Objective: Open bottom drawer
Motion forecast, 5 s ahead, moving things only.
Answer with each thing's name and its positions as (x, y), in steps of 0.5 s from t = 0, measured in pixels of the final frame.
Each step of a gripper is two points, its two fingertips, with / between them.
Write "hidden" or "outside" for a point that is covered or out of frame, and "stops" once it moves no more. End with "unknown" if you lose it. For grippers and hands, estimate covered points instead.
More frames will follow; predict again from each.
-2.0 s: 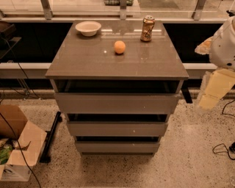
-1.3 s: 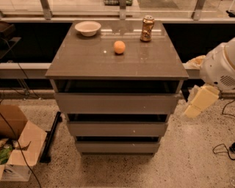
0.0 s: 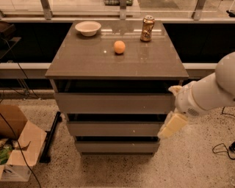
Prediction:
white robot gripper with yellow fingers: (160, 137)/(169, 89) (152, 146)/(164, 103) (148, 151)/(160, 113) (146, 153)/(158, 121) (143, 157)/(157, 126) (139, 161)/(155, 132) (136, 164)/(154, 138) (136, 163)/(153, 141) (136, 159)/(152, 142) (134, 159)/(151, 142) (132, 158)/(149, 142)

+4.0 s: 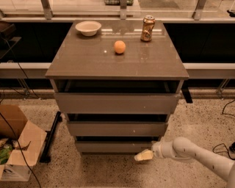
grey bottom drawer: (117, 146) (117, 146) (117, 146) (117, 146) (117, 146) (117, 146) (117, 146) (117, 148) (116, 150) stops
white robot gripper with yellow fingers: (136, 159)/(152, 142) (134, 159)/(151, 142) (132, 158)/(149, 142) (130, 156)/(147, 141) (128, 154)/(145, 140) (127, 152)/(143, 138) (128, 150)/(140, 141) (129, 150)/(135, 145) (126, 156)/(134, 146) (124, 159)/(137, 145) (125, 162)/(136, 149)

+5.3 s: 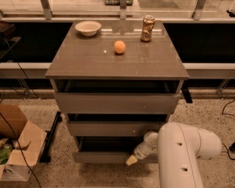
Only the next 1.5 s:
grey bottom drawer: (117, 152) (117, 156) (116, 159) (117, 164)
white robot gripper with yellow fingers: (127, 164)/(135, 152) (130, 167)/(136, 157) (131, 174)/(137, 163) (127, 183)/(139, 167)

